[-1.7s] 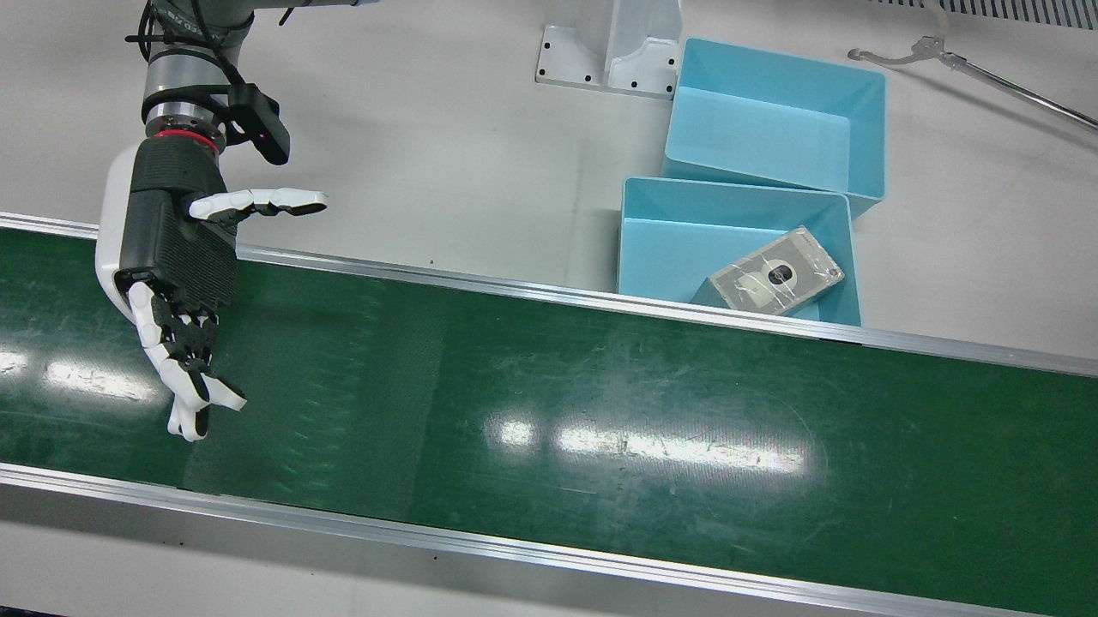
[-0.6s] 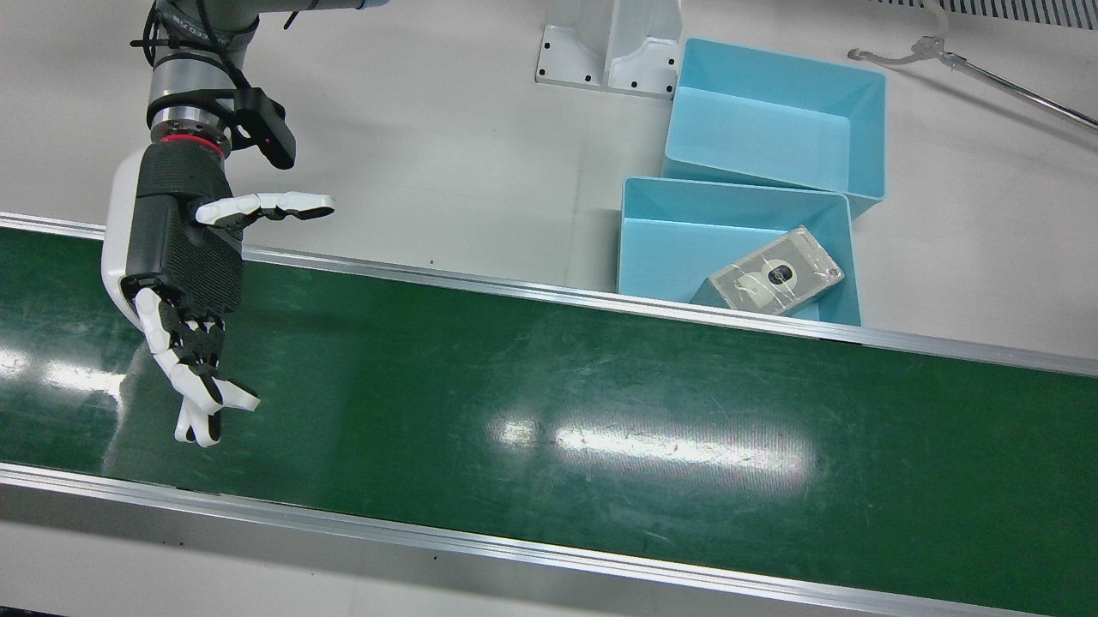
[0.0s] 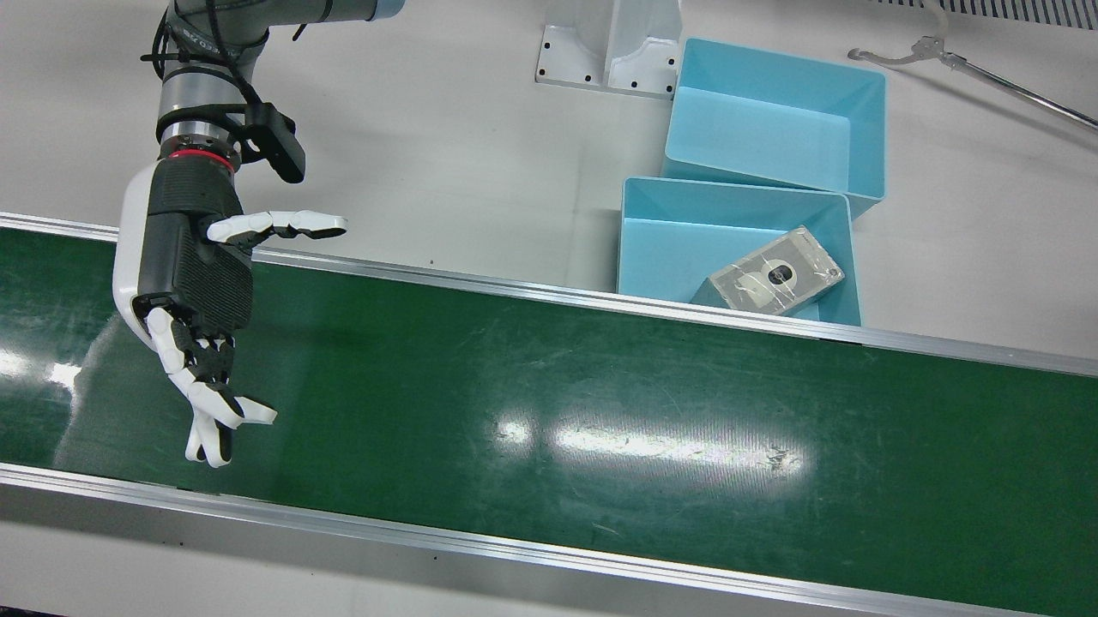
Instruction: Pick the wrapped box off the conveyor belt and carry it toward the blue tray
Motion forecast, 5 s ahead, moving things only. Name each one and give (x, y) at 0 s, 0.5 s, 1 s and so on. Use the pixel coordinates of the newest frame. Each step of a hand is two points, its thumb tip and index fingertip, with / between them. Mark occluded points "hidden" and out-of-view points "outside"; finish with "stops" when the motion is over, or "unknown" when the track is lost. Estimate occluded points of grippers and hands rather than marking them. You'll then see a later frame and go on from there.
plastic-wrapped grey box: hidden hidden hidden hidden hidden (1088, 477) (1078, 468) (1051, 460) (1023, 452) (989, 445) (956, 439)
black and white robot hand: (345, 225)/(274, 416) (347, 227)/(276, 419) (349, 229)/(277, 421) (350, 229)/(278, 422) (351, 227)/(279, 422) (351, 224)/(278, 422) (348, 218)/(275, 422) (354, 235)/(284, 428) (360, 250)/(294, 433) (371, 249)/(308, 432) (382, 248)/(322, 431)

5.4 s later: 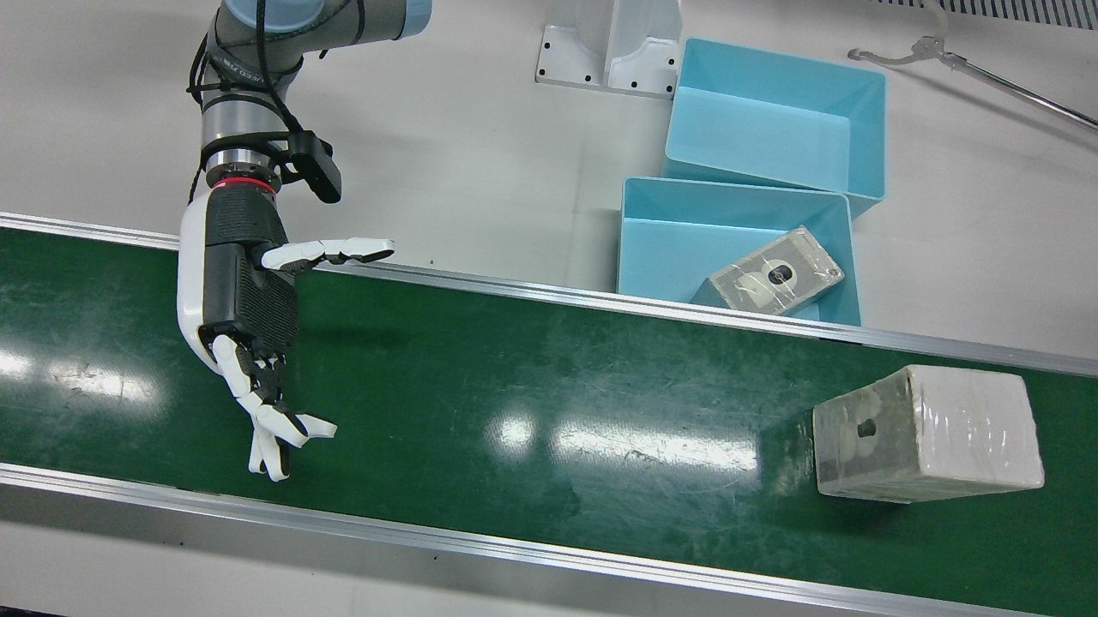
plastic-wrapped grey box: (926, 434) (880, 427) (833, 420) (792, 414) (749, 409) (707, 403) (661, 397) (615, 391) (569, 384) (524, 378) (511, 361)
black and white robot hand: (391, 247)/(335, 430) (394, 245)/(337, 429) (396, 243)/(340, 428) (396, 245)/(341, 428) (397, 245)/(342, 429) (399, 245)/(343, 430) (400, 245)/(342, 430) (409, 252)/(350, 439) (426, 264)/(365, 456) (443, 276)/(381, 472) (458, 278)/(423, 458)

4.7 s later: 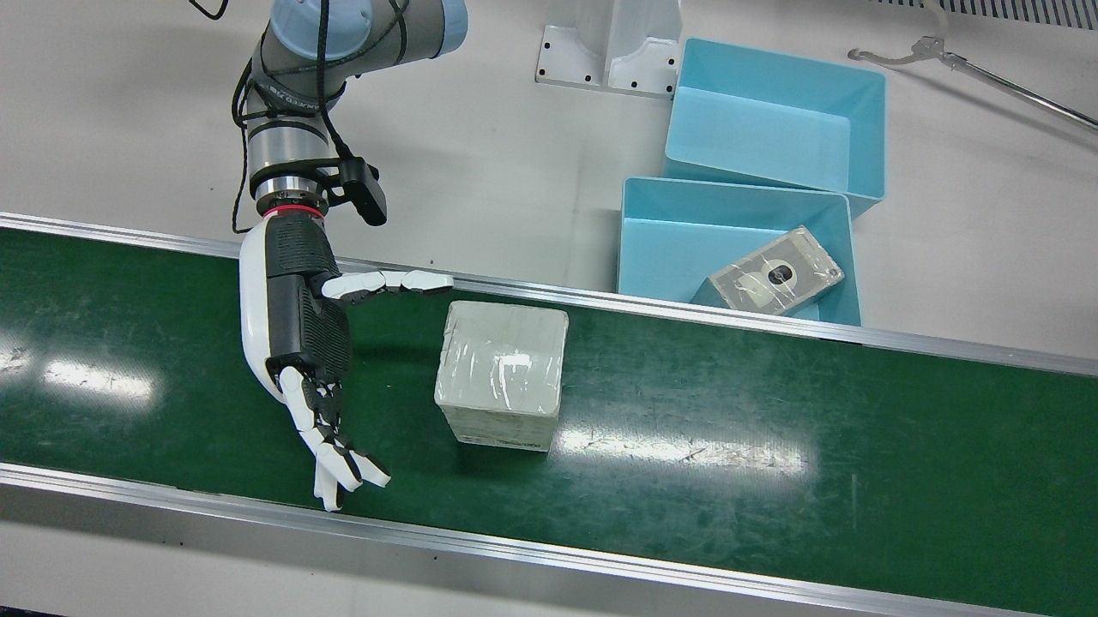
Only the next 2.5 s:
plastic-wrapped grey box: (503, 375) (518, 348) (534, 322) (583, 277) (685, 203) (750, 156)
black and white robot hand: (451, 281)/(388, 480) (464, 275)/(453, 438) (476, 268)/(519, 396) (525, 234)/(592, 338) (633, 156)/(676, 255) (702, 106)/(729, 202)

